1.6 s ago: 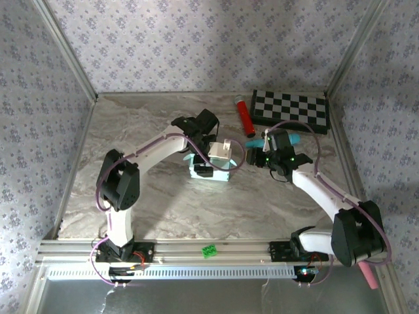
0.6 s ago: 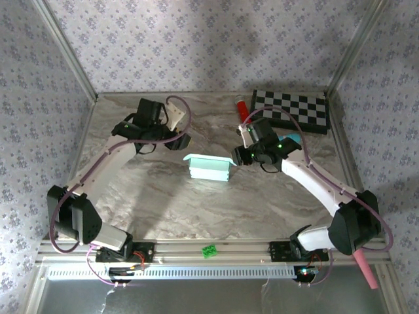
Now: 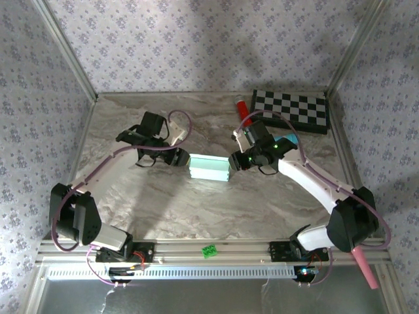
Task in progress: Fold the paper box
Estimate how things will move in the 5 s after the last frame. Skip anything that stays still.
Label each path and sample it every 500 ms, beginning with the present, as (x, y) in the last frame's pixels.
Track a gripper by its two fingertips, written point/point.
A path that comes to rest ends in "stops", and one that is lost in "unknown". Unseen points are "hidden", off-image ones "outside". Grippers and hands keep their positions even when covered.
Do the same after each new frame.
robot's left gripper: (179, 154)/(187, 159) (180, 157)/(188, 161) (182, 157)/(189, 161) (184, 157)/(190, 160) (184, 158)/(190, 160) (188, 160)/(191, 162) stops

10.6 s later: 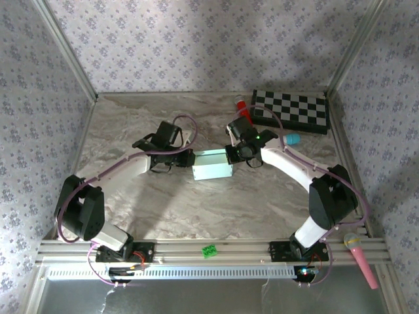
mint green paper box: (212, 164) (212, 165) (212, 166) (212, 166) (211, 168) (209, 169) (207, 170) (206, 170) stops
robot's left gripper: (193, 161)/(194, 161) (193, 162)/(194, 163) (193, 164)/(193, 164) (193, 164)/(193, 165) (191, 168)/(195, 169) (187, 169)/(193, 170) (184, 167)/(192, 169) (181, 168)/(190, 170) (178, 165)/(188, 168) (177, 164)/(185, 167) (177, 164)/(184, 166)
robot's right gripper: (230, 157)/(231, 157) (231, 158)/(231, 158) (231, 160)/(231, 159) (231, 160)/(231, 160) (229, 160)/(230, 160) (226, 163)/(228, 162) (224, 166)/(228, 165) stops

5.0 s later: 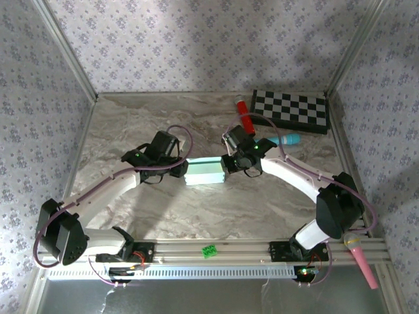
robot's left gripper: (177, 164)/(184, 166) (177, 164)/(183, 166) (181, 163)/(183, 164) (182, 164)/(183, 164) (183, 164)/(183, 164) (182, 166)/(186, 167) (182, 169)/(185, 170) (167, 160)/(184, 166) (182, 148)/(190, 170) (195, 157)/(197, 178) (198, 160)/(199, 175)

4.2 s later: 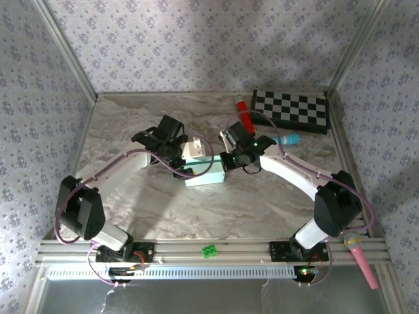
robot's left gripper: (189, 150)/(193, 173) (197, 158)/(198, 176) (198, 161)/(199, 174) (199, 163)/(199, 173) (198, 162)/(199, 173) (198, 162)/(199, 172) (198, 161)/(199, 172) (197, 161)/(198, 171) (198, 156)/(199, 173) (199, 146)/(202, 168) (177, 135)/(192, 151)

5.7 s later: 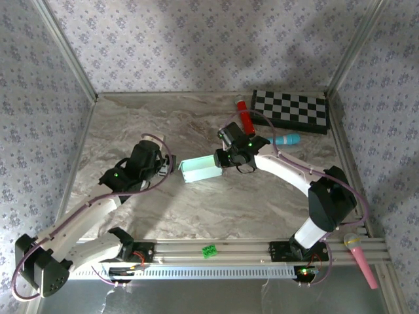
robot's left gripper: (155, 155)/(171, 157) (166, 167)/(178, 168) (174, 169)/(181, 169) (177, 168)/(181, 168) (180, 166)/(182, 166) (181, 166)/(182, 166) (180, 166)/(185, 166) (180, 166)/(183, 166) stops

